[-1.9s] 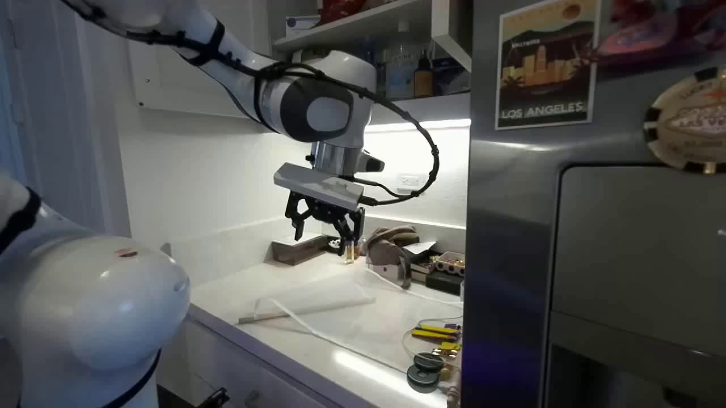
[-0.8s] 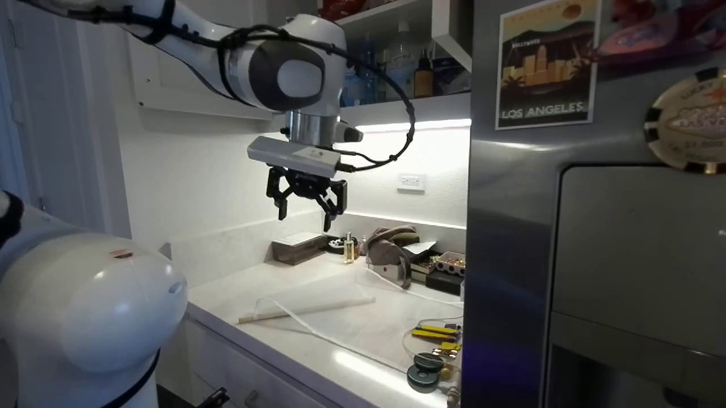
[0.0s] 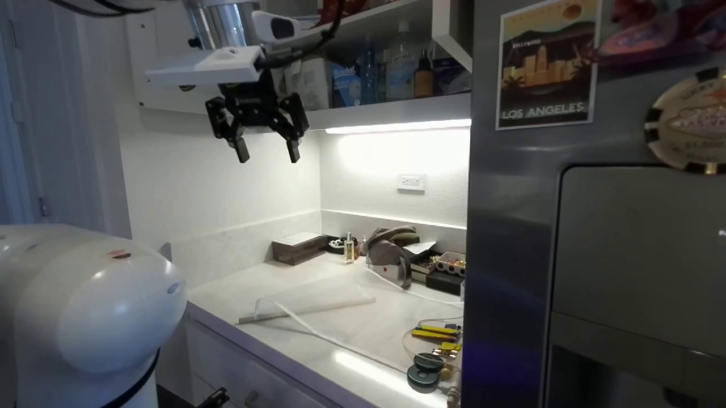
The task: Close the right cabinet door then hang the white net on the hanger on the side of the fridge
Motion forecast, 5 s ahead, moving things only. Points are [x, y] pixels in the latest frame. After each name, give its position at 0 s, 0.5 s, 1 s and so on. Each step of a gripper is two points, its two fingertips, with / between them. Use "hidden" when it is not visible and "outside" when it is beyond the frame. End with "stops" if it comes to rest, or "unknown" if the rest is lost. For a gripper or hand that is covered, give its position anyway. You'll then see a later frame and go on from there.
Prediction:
white cabinet door: [451, 28] [451, 28] [451, 28] [451, 28] [451, 28] [451, 28] [451, 28] [451, 28] [449, 29] [427, 36] [411, 39]
gripper: [295, 159]/[248, 160] [312, 112]/[269, 127] [344, 76]/[303, 101] [359, 23]/[318, 62] outside/[326, 22] outside/[343, 3] outside outside/[387, 13] outside/[388, 31] [422, 35]/[363, 54] [393, 47]/[338, 58]

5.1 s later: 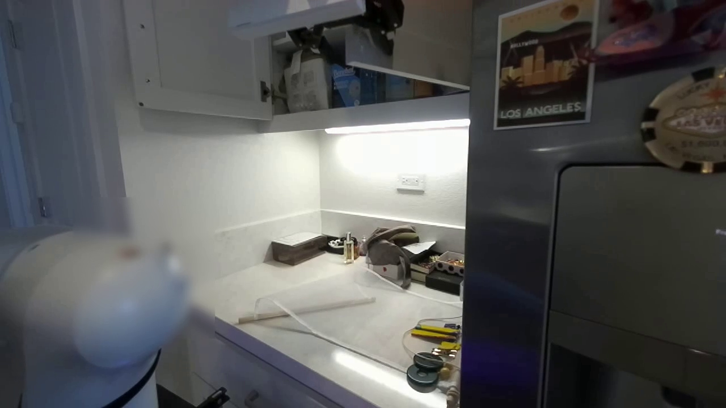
white cabinet door: [410, 40] [395, 44] [396, 48] [398, 49] [398, 49] [398, 49] [400, 49] [405, 51] [407, 51] stops
gripper: [388, 49]/[334, 60] [345, 69]/[299, 76] [324, 95]/[283, 103] [337, 109]/[295, 118] [342, 96]/[326, 101] [344, 72]/[343, 72] [349, 63]/[349, 63] [346, 72]/[345, 72] [352, 65]/[351, 65] [360, 99]/[360, 100] [350, 137]/[350, 137]

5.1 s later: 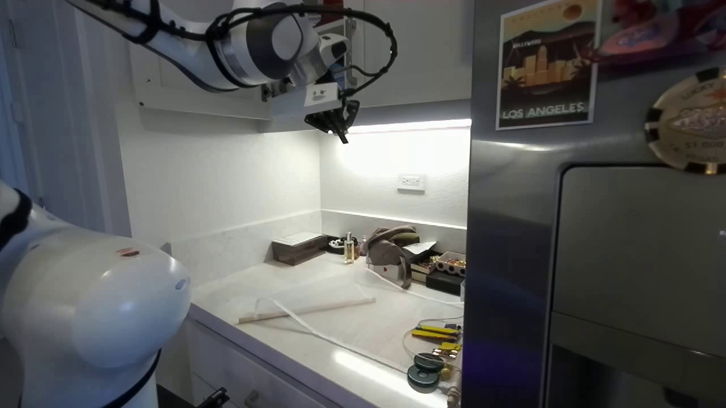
gripper: [347, 140]/[347, 140] [329, 146]/[328, 146] [312, 172]/[312, 172] [311, 204]/[306, 204] [333, 222]/[302, 222] [347, 231]/[304, 233] [362, 247]/[319, 250] [379, 270]/[337, 273] [399, 288]/[358, 293] [412, 306]/[372, 311] [420, 325]/[379, 329]

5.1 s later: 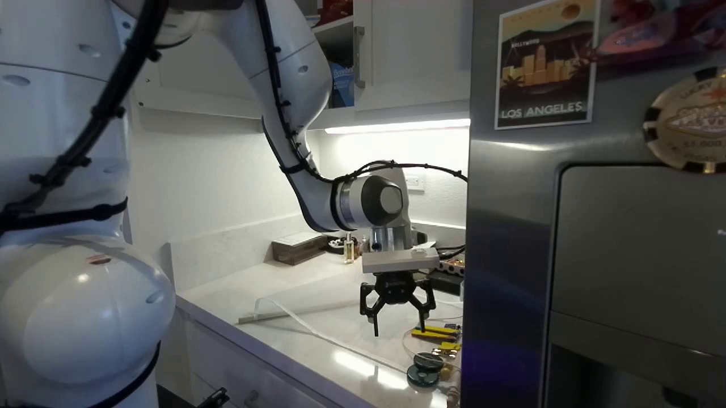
gripper: [421, 329]/[379, 333] [420, 337]/[378, 340] [419, 343]/[377, 345] [412, 349]/[380, 350] [409, 348]/[384, 349] [422, 344]/[380, 344] [417, 349]/[396, 349] [426, 353]/[400, 352] [431, 349]/[390, 349] [429, 347]/[392, 347] [423, 346]/[405, 346]

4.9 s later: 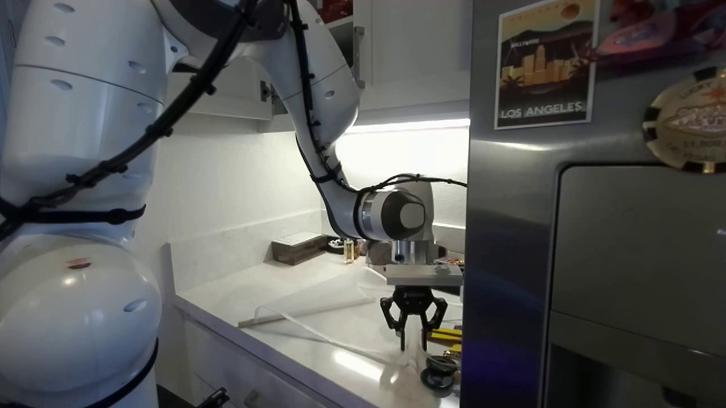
gripper: [424, 347]/[404, 347] [430, 344]/[397, 344] [433, 342]/[393, 342] [431, 333]/[392, 331] [434, 337]/[393, 334] [433, 345]/[398, 342] [422, 346]/[411, 345] [415, 345]/[415, 345] [419, 312]/[418, 312] [409, 262]/[409, 262] [403, 234]/[403, 234]

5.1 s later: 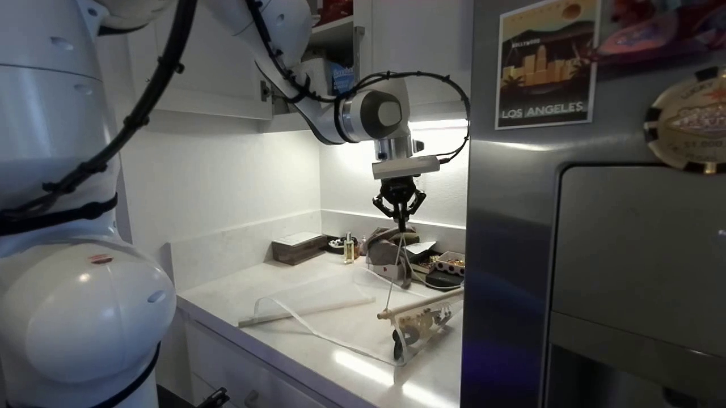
white net with wooden rods and earrings: [365, 317] [364, 315] [360, 310] [352, 305] [352, 296] [356, 279] [362, 260] [368, 241] [381, 233] [399, 232] [419, 232]
gripper: [403, 231]/[402, 231] [396, 211]/[396, 211] [385, 187]/[385, 187] [368, 163]/[368, 163] [375, 141]/[375, 141] [382, 114]/[382, 115] [400, 75]/[399, 75] [413, 37]/[413, 37] outside outside outside

